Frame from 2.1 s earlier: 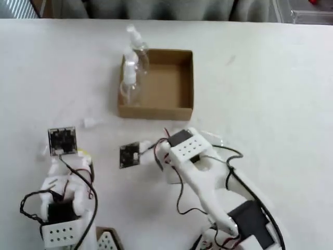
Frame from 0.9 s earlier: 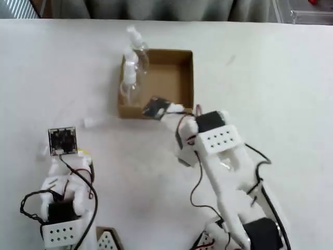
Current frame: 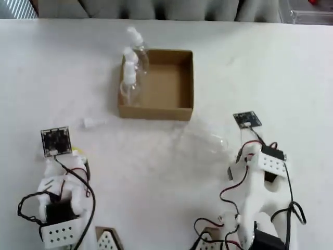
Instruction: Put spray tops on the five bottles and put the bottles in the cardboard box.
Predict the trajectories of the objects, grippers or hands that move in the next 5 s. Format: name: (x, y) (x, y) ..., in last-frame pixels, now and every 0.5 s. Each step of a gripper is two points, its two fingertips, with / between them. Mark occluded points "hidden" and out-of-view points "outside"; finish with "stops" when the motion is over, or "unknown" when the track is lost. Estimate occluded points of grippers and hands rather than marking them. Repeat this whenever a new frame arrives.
clear bottle with spray top: (131, 85) (131, 85) (131, 85) (133, 85) (136, 83) (140, 82) (162, 91) (156, 96) stops
white spray top with tube: (97, 123) (97, 123) (97, 123) (97, 123) (97, 123) (97, 123) (97, 123) (94, 121) (89, 117) (90, 124) (92, 131)
left gripper: (72, 148)/(67, 148) (59, 140)/(54, 140) (65, 128)/(59, 124) (72, 124)/(66, 116) (82, 127)/(76, 114) (91, 129)/(86, 112) (94, 135)/(89, 113) (89, 127)/(87, 117) (88, 121)/(84, 113) (92, 127)/(87, 119) (98, 130)/(90, 124)
right gripper: (235, 172)/(253, 168) (236, 173)/(254, 169) (236, 173)/(254, 169) (236, 173)/(254, 169) (236, 173)/(253, 169) (235, 173)/(253, 169) (235, 173)/(253, 169) (235, 173)/(253, 169) (235, 173)/(253, 169) (235, 173)/(253, 169) (242, 168)/(259, 165)

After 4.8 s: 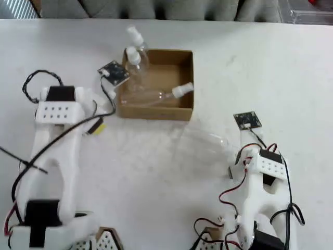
white spray top with tube: (91, 128) (94, 134) (97, 141) (97, 146) (98, 151) (97, 152) stops
left gripper: (95, 130)/(88, 123) (101, 130)/(93, 126) (107, 129)/(96, 129) (108, 131)/(91, 133) (110, 132)/(86, 137) (106, 132)/(82, 139) (98, 132)/(75, 141) stops
right gripper: (235, 173)/(253, 169) (251, 162)/(269, 159) (264, 153)/(283, 153) (264, 155)/(284, 155) (264, 158)/(285, 157) (258, 149)/(284, 149) (213, 113)/(236, 115) (176, 95)/(198, 98) (172, 94)/(193, 98) (178, 93)/(200, 95) (173, 91)/(194, 95)

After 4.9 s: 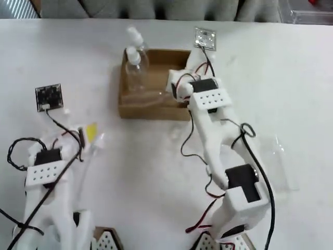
brown cardboard box: (156, 84) (156, 84) (156, 84) (157, 85) (160, 86) (164, 89) (166, 91) stops
clear bottle with spray top: (156, 96) (156, 96) (157, 95) (158, 95) (160, 95) (164, 96) (167, 97) (168, 98) (169, 99) stops
clear bottle with spray top: (135, 69) (135, 69) (135, 69) (136, 70) (137, 72) (141, 76) (143, 78) stops
clear bottle with spray top: (138, 52) (138, 52) (138, 52) (139, 52) (140, 54) (143, 57) (145, 59) stops
right gripper: (174, 90)/(195, 94) (170, 96)/(189, 100) (170, 96)/(189, 100) (170, 91)/(186, 101) (170, 86)/(186, 98) (173, 84)/(189, 98) (176, 83)/(192, 98) (179, 83)/(193, 98) (181, 85)/(194, 99) (181, 87)/(194, 100) (185, 89)/(193, 99)

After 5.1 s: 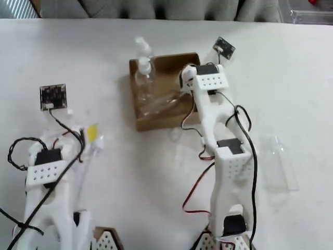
clear bottle with spray top: (171, 101) (171, 101) (169, 100) (163, 96) (159, 94) (157, 94) (154, 93) (151, 92) (145, 93) (141, 95) (139, 95)
right gripper: (186, 89)/(193, 99) (187, 89)/(193, 98) (182, 87)/(189, 97) (177, 81)/(184, 90) (171, 78)/(179, 86) (164, 78)/(174, 83) (158, 79)/(169, 81) (154, 82)/(168, 83) (143, 86)/(159, 86) (136, 88)/(151, 86) (131, 91)/(148, 85)

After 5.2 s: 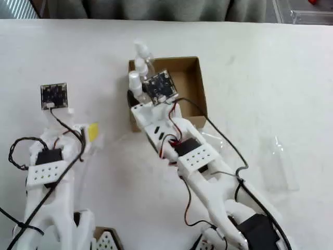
right gripper: (130, 92)/(147, 85) (131, 94)/(150, 85) (132, 89)/(150, 82) (155, 103)/(168, 97) (217, 120)/(226, 119) (262, 142)/(268, 142) (274, 144)/(284, 144) (272, 158)/(293, 153) (270, 158)/(292, 155) (268, 158)/(291, 156) (266, 159)/(290, 157)

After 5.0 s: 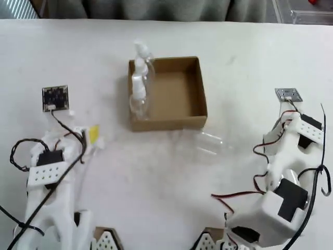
white spray top with tube: (95, 153) (95, 153) (95, 153) (95, 153) (95, 153) (95, 153) (95, 153) (92, 152) (87, 151) hidden hidden
clear bottle without top: (278, 164) (278, 164) (278, 164) (279, 162) (266, 159) (259, 161) (258, 161) (258, 161) (258, 161) (263, 144) (273, 121)
left gripper: (99, 133)/(78, 142) (99, 133)/(78, 142) (99, 133)/(78, 142) (99, 133)/(78, 142) (95, 135)/(71, 138) (92, 139)/(67, 137) (101, 143)/(77, 137) (108, 142)/(85, 135) (100, 143)/(91, 137) (101, 131)/(93, 126) (96, 110)/(86, 109)
right gripper: (266, 159)/(290, 157) (266, 161)/(289, 157) (267, 163)/(287, 157) (268, 161)/(287, 155) (254, 154)/(272, 149) (247, 154)/(265, 149) (247, 154)/(264, 149) (247, 154)/(264, 149) (247, 154)/(264, 149) (252, 137)/(271, 135) (262, 103)/(284, 108)

